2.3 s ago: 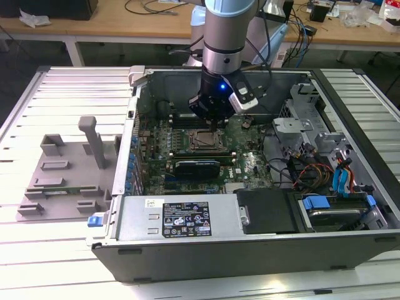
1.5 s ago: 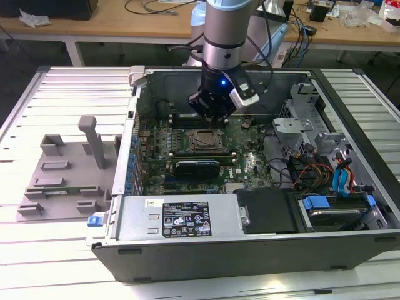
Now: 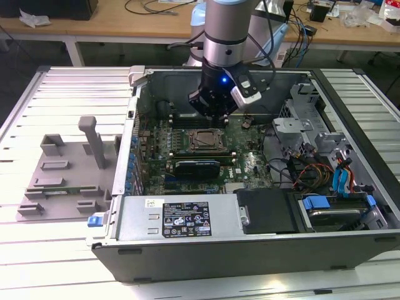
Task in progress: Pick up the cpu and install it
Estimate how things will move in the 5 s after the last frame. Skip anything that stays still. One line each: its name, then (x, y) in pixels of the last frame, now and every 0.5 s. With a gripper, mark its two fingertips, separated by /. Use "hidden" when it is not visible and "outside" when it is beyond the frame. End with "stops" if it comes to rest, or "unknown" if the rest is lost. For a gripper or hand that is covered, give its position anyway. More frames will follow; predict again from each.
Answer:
gripper: (214, 134)/(213, 134) (214, 135)/(214, 135) (214, 135)/(214, 135) (214, 135)/(214, 135) (214, 136)/(214, 136) (215, 140)/(214, 140) (215, 143)/(215, 143) (215, 143)/(215, 143) (215, 142)/(215, 142) (215, 142)/(215, 142) (215, 146)/(215, 146)

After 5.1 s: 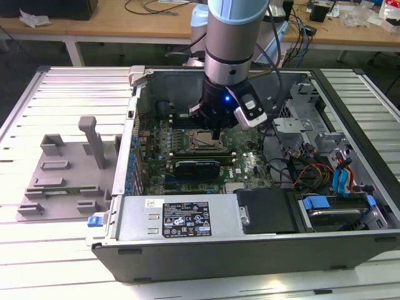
gripper: (215, 146)/(215, 146) (215, 148)/(215, 148) (213, 150)/(213, 150) (212, 152)/(212, 152) (211, 152)/(211, 152) (211, 153)/(210, 153) (210, 154)/(210, 154) (206, 155)/(206, 155) (200, 156)/(200, 157) (188, 158)/(188, 158) (186, 158)/(186, 158)

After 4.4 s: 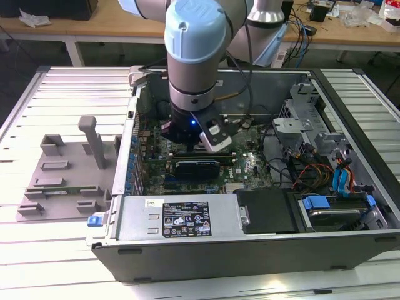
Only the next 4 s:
gripper: (189, 157)/(189, 157) (187, 158)/(186, 158) (186, 157)/(186, 157) (186, 158)/(186, 158) (189, 156)/(189, 156) (192, 153)/(191, 153) (196, 152)/(196, 152) (202, 148)/(202, 148) (206, 146)/(206, 146)

